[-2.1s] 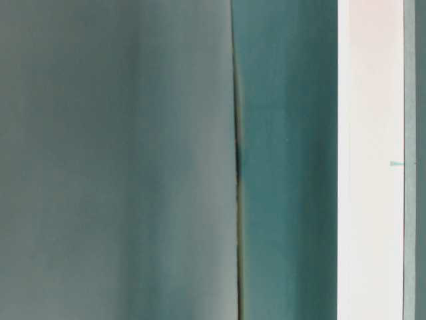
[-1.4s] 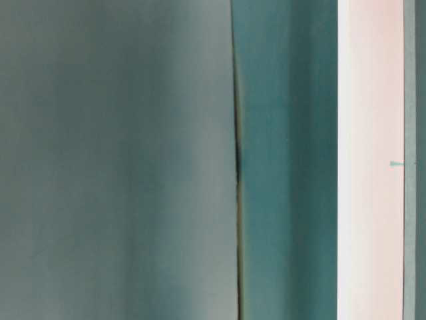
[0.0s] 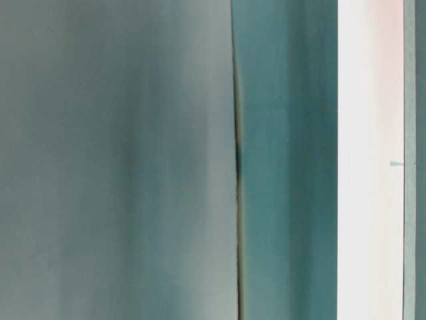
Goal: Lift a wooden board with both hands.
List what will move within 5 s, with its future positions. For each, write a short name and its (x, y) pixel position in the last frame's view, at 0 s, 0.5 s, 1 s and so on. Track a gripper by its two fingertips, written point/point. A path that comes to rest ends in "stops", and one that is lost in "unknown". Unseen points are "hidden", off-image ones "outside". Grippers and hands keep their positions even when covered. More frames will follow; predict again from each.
white wooden board: (371, 163) (371, 163) (371, 163) (371, 163) (371, 163) (371, 163) (368, 162) (365, 162) (366, 162) (355, 162) (273, 167)

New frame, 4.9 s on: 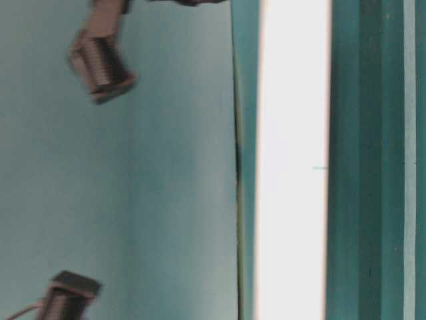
white wooden board: (292, 166) (168, 172) hidden hidden hidden hidden hidden hidden (102, 161) (227, 161) (298, 164)
right gripper: outside outside outside outside outside outside outside outside (85, 0)/(83, 0) (219, 0)/(217, 0) (292, 1)/(291, 0)

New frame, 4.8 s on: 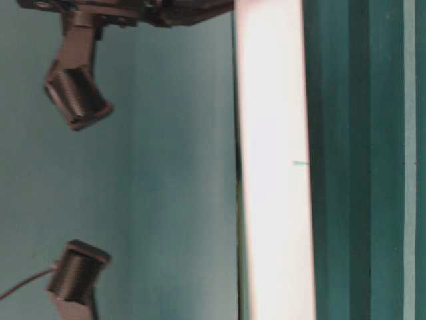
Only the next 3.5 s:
white wooden board: (275, 163) (327, 165) (349, 163) (368, 161) (368, 161) (371, 162) (369, 151) (369, 151)
right gripper: (266, 0)/(265, 0) (325, 3)/(324, 0) (348, 2)/(347, 0) (365, 1)/(364, 0) (365, 2)/(365, 0) (367, 2)/(367, 0) (366, 7)/(367, 0) (365, 7)/(366, 0)

